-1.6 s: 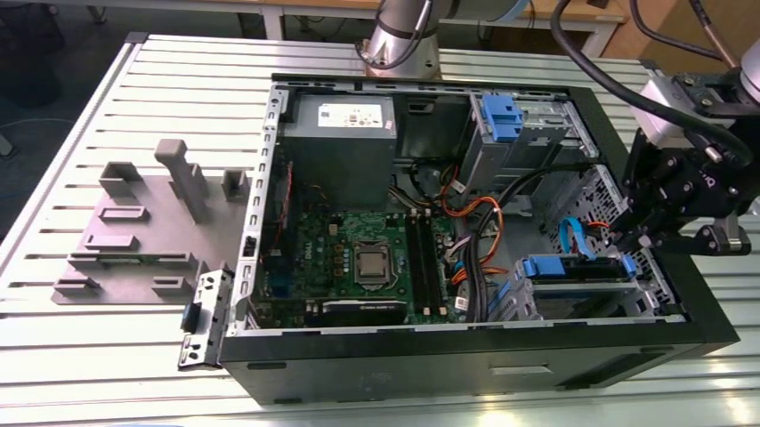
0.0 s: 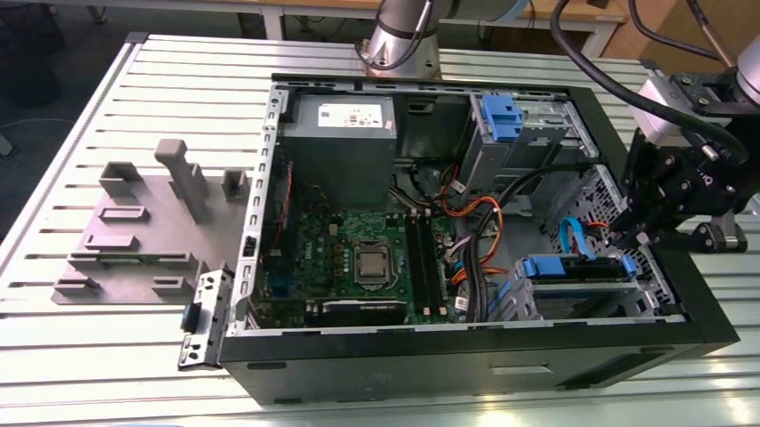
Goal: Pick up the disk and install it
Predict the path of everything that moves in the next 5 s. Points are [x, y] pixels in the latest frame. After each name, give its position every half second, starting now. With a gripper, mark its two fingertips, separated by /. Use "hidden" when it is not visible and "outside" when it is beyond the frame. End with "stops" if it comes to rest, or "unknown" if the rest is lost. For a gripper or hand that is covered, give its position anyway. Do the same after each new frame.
black robot gripper: [608, 228]/[615, 244] [607, 228]/[613, 243] [605, 229]/[611, 243] [604, 229]/[609, 242] [602, 230]/[607, 241] [601, 232]/[606, 242] [600, 234]/[604, 244] [598, 236]/[603, 246] [597, 239]/[602, 248] [597, 242]/[602, 252] [598, 246]/[603, 255]

